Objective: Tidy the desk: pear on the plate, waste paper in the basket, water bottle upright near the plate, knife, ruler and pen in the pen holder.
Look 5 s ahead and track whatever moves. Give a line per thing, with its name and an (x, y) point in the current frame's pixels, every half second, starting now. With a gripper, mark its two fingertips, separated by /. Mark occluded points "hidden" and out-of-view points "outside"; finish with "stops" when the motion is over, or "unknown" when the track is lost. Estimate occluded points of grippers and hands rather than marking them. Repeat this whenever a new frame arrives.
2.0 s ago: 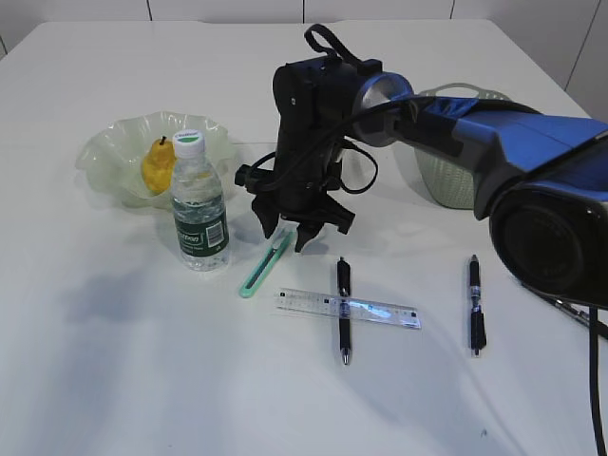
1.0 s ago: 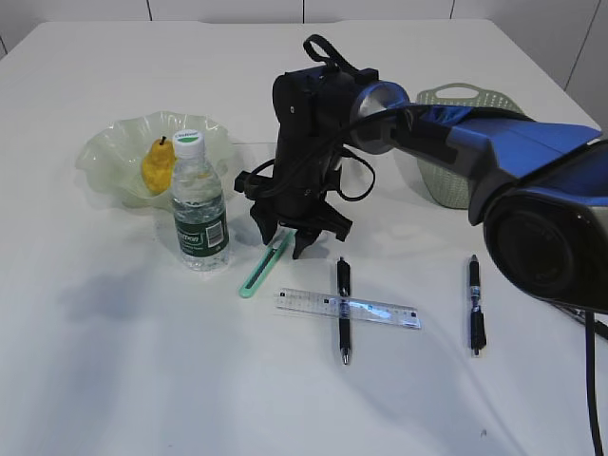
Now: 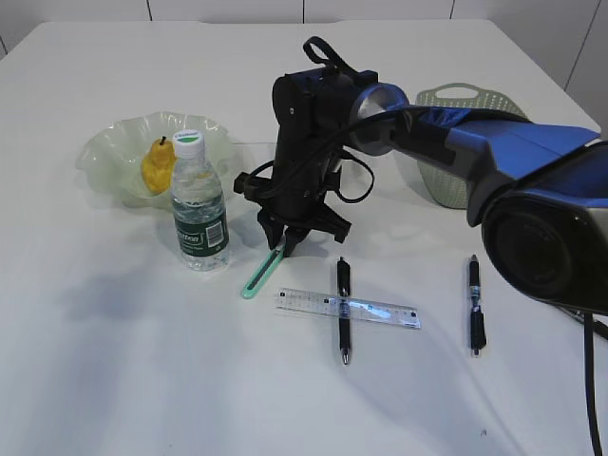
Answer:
green utility knife: (268, 263) (270, 267) (266, 220) (265, 191) (270, 182) (286, 146) (337, 135) (392, 148) (373, 117) (331, 56) (313, 83)
robot's right gripper: (277, 246)/(287, 251) (279, 248)/(289, 253) (270, 202)/(280, 206) (265, 169)/(276, 171) (265, 162)/(276, 162) (281, 121)/(293, 121) (323, 97)/(335, 96) (393, 132)/(405, 130) (363, 89)/(374, 88) (325, 23)/(336, 22) (307, 58)/(316, 58)

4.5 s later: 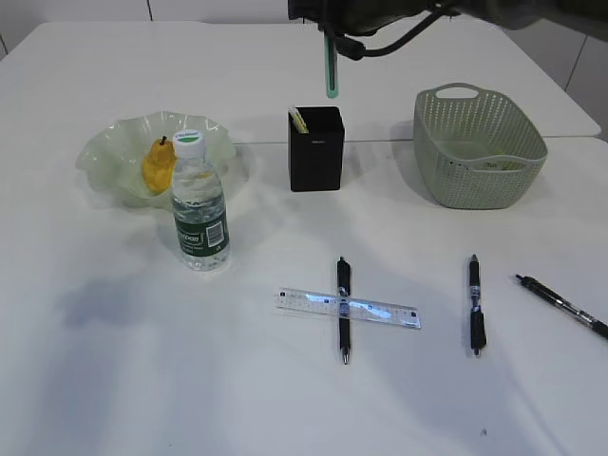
green utility knife: (330, 53) (312, 83) (310, 94) (310, 115) (321, 136) (326, 144) stops
robot's right gripper: (324, 23)/(335, 23) (307, 59)/(316, 59) (302, 72)/(311, 70) (299, 88)/(311, 85) (300, 85)/(324, 81) (328, 90)/(353, 83) (408, 13)/(439, 7) (466, 137)/(498, 131) (400, 164)/(420, 144) (327, 249)/(334, 221) (302, 268)/(308, 241)

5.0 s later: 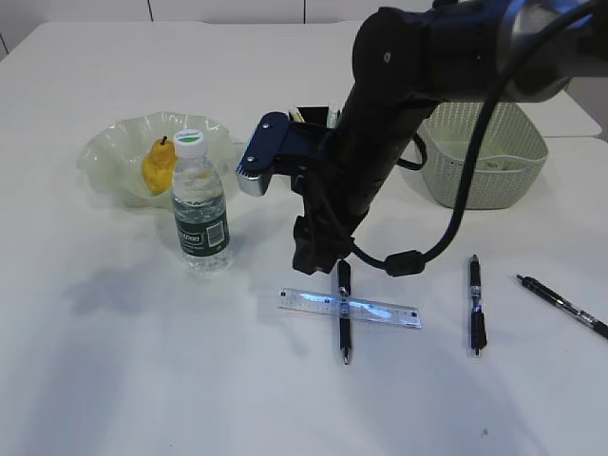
clear plastic ruler: (349, 308) (349, 308) (349, 308) (349, 308) (349, 308) (349, 308) (350, 310) (351, 313) (355, 315) (354, 300) (349, 217)
robot's right gripper: (302, 268)/(308, 241) (289, 294)/(297, 263) (289, 311)/(297, 277) (292, 314)/(300, 281) (292, 317)/(299, 284) (292, 318)/(299, 284) (293, 315)/(299, 288) (294, 312)/(299, 291) (297, 316)/(302, 296) (297, 298)/(301, 277) (289, 191)/(296, 172)

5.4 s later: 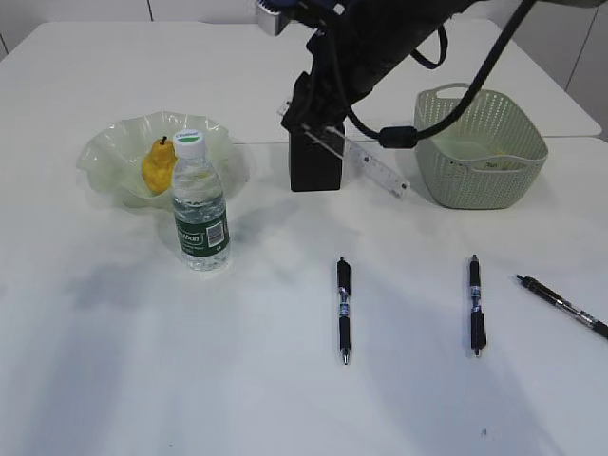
clear plastic ruler: (344, 148) (344, 116) (341, 92) (333, 82) (326, 72) (321, 62) (318, 71) (316, 87) (318, 106) (319, 115) (306, 132)
robot's right gripper: (294, 127)/(305, 110) (309, 80)/(323, 66) (304, 33)/(322, 21) (302, 17)/(323, 12) (313, 23)/(334, 23) (311, 3)/(333, 4) (309, 14)/(330, 15) (311, 29)/(331, 30) (313, 59)/(332, 60) stops

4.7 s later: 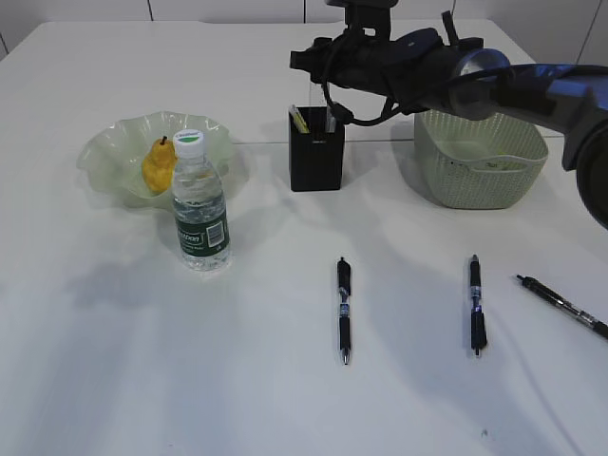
clear plastic ruler: (318, 116) (306, 132) (306, 132) (306, 132) (306, 132) (306, 132) (306, 132) (306, 132) (306, 132) hidden hidden
robot's right gripper: (311, 59)/(332, 60) (309, 59)/(333, 60) (308, 59)/(332, 61) (302, 64)/(326, 65) (298, 64)/(321, 68) (293, 62)/(315, 69) (282, 66)/(302, 78) (273, 78)/(293, 89) (256, 91)/(275, 103) (243, 111)/(261, 122) (239, 138)/(258, 147)

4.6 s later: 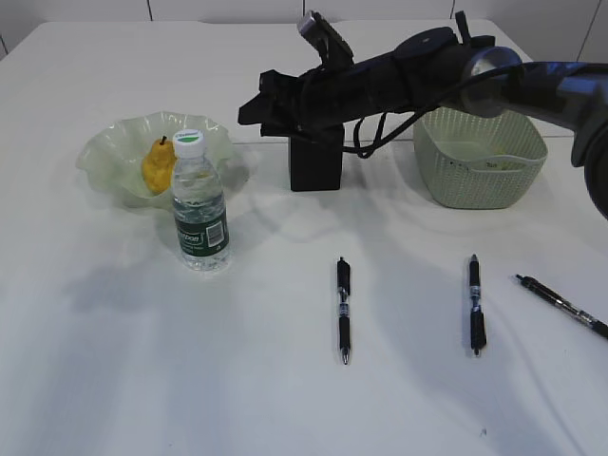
robot's right gripper: (242, 119)/(262, 129) (240, 143)/(259, 151) (255, 164)/(275, 170) (278, 151)/(300, 154) (315, 147)/(339, 148) (360, 151)/(388, 149) (455, 224)/(485, 213) (522, 292)/(553, 275) (548, 250)/(574, 231) (545, 283)/(565, 267) (536, 299)/(553, 282)

